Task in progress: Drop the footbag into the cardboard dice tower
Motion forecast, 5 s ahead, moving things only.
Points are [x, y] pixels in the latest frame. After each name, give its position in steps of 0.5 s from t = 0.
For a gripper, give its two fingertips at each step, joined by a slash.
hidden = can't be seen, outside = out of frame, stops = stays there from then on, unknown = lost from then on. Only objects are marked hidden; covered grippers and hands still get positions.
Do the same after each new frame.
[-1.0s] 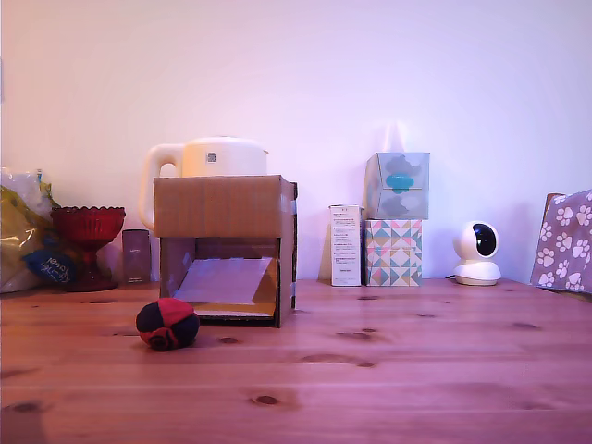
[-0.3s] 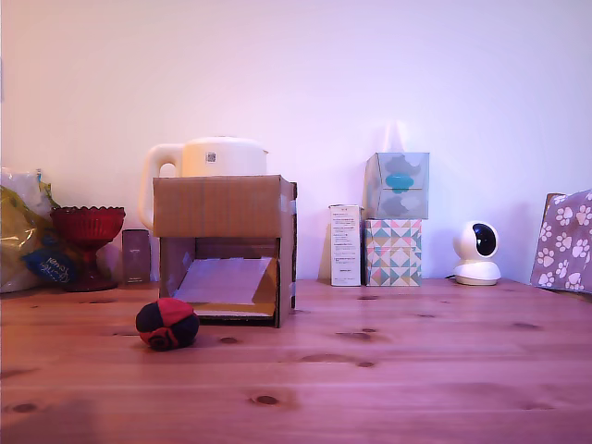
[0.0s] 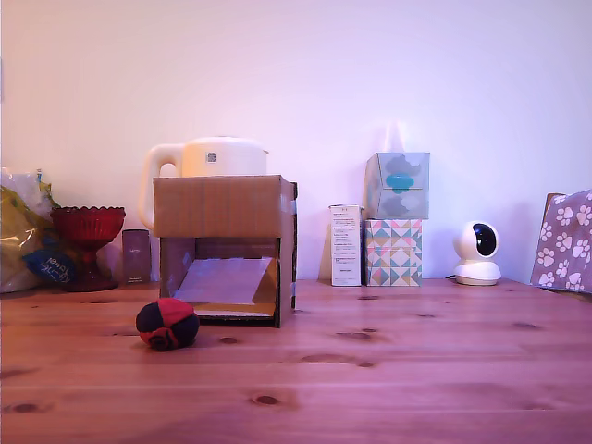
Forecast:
red and black footbag: [167, 324] [167, 324] [167, 324] [167, 324] [167, 324] [166, 300] [164, 209] [176, 131] [208, 140] [230, 163] [213, 239]
gripper: outside [26, 159]/[26, 159] [106, 232]/[106, 232] [143, 252]/[184, 244] [150, 330]/[203, 329] [175, 325]/[183, 325] [162, 167]/[168, 166] [174, 80]/[180, 78] [225, 109]/[230, 108] [239, 146]/[245, 145] [217, 141]/[246, 131]

